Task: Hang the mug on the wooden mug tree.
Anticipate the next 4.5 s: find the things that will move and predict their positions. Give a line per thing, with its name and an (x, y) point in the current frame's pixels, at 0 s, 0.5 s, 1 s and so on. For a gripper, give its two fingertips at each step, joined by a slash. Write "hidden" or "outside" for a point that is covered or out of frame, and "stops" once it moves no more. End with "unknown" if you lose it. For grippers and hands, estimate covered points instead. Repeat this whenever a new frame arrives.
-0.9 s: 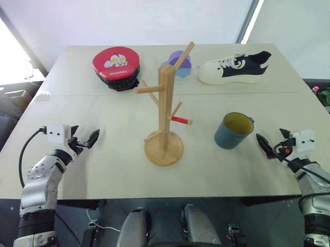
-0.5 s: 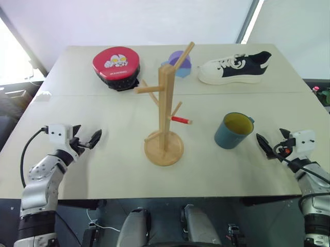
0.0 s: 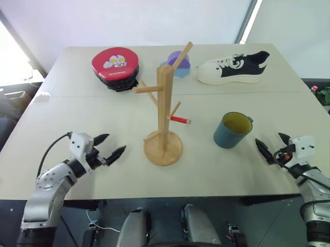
blue mug with yellow interior: (234, 130) (234, 130) (231, 129) (228, 128) (217, 133) (199, 140) (188, 143) (181, 143) stops
left gripper: (110, 134)/(126, 146) (148, 152)/(159, 176) (147, 154)/(158, 178) (147, 156)/(157, 179) (140, 148)/(151, 170) (130, 135)/(143, 154) (126, 126)/(139, 144) (127, 124)/(139, 143) (131, 121)/(142, 143) (136, 118)/(146, 142)
right gripper: (255, 138)/(278, 133) (245, 127)/(265, 117) (243, 124)/(254, 117) (240, 121)/(243, 117) (229, 120)/(231, 117) (211, 121)/(213, 116) (198, 118)/(200, 114) (190, 117)/(192, 112) (186, 120)/(190, 109) (183, 124)/(190, 104)

